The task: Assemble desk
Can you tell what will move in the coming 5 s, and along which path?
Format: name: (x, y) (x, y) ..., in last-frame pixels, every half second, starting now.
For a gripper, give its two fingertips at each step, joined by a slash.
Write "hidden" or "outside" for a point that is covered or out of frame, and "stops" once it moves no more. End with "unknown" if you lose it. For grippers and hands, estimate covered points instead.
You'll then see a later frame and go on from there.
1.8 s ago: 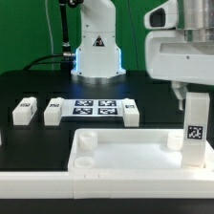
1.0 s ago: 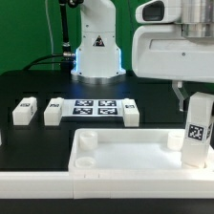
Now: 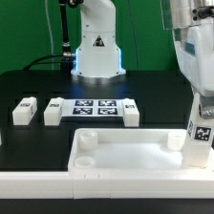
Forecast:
white desk leg: (200, 131) (198, 131) (197, 131) (196, 131) (192, 131) (194, 132) (199, 132) (195, 131) stops
gripper: (203, 112)/(208, 117) (196, 109)/outside (176, 111)/outside (174, 113)/outside (185, 112)/(205, 114) (195, 112)/(207, 117) (212, 115)/(212, 121) (206, 112)/outside (194, 112)/outside (178, 112)/outside (190, 113)/(211, 119)

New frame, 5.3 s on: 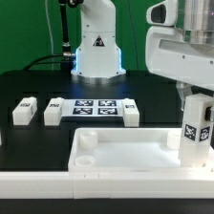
gripper: (193, 114)/(209, 120) (202, 116)/(207, 123) (209, 116)/(208, 123) (209, 113)/(209, 127) (210, 83)/outside (212, 80)/outside (202, 73)/outside (195, 80)/outside (170, 98)/(206, 99) (161, 104)/(198, 102) (134, 111)/(167, 109)

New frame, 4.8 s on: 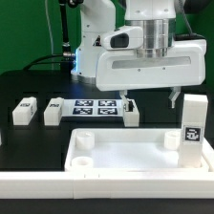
white desk leg: (131, 112) (131, 112) (131, 112) (131, 112) (131, 112) (132, 112) (133, 112) (128, 103) (120, 86) (112, 73) (105, 70)
gripper: (134, 111)/(167, 109) (129, 111)/(162, 107) (123, 107)/(155, 104) (116, 111)/(148, 111) (117, 116)/(148, 116) (121, 118)/(151, 118) (128, 118)/(142, 118) (127, 117)/(140, 117) (110, 72)/(126, 70) (106, 71)/(122, 69) (91, 52)/(110, 48)

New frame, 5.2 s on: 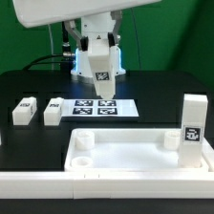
white desk leg: (102, 69) (81, 83) (62, 89) (59, 88) (57, 86) (55, 90) (78, 108) (81, 117) (74, 118) (76, 121) (78, 127)
gripper: (89, 51)/(108, 47) (71, 60)/(92, 59) (62, 55)/(84, 54) (70, 67)/(92, 66) (43, 46)/(65, 46) (46, 54)/(67, 53) (71, 74)/(92, 73) (71, 83)/(92, 81) (61, 86)/(82, 85) (63, 88)/(84, 86) (69, 96)/(89, 95)

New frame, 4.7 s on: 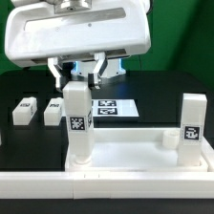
white desk leg: (192, 130) (190, 129) (190, 129) (190, 129) (190, 129) (190, 129) (190, 129) (190, 129) (194, 129) (196, 131) (197, 131)
white desk leg: (79, 123) (78, 130) (77, 128) (75, 128) (75, 128) (75, 128) (75, 128) (75, 128) (77, 129) (79, 129) (84, 129)
white desk top: (137, 151) (135, 150) (135, 150) (135, 150) (135, 150) (135, 150) (135, 150) (135, 150) (138, 150) (141, 151) (141, 152)
gripper: (67, 91)/(88, 89) (67, 99)/(88, 98) (65, 99)/(86, 99) (53, 99)/(99, 99) (54, 100)/(100, 99) (51, 100)/(94, 90) (50, 104)/(92, 92) (62, 114)/(101, 107) (68, 115)/(92, 111) (73, 113)/(87, 113) (94, 115)/(94, 120)

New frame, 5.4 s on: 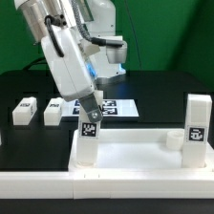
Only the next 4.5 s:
white desk leg: (89, 130) (84, 130) stops
gripper: (97, 115)/(96, 121) (76, 112)/(103, 112) (63, 113)/(105, 109) (71, 114)/(100, 111) (74, 113)/(90, 114) (85, 112)/(87, 116) (79, 112)/(97, 116) (71, 115)/(106, 113) (63, 117)/(108, 111) (73, 115)/(93, 114)

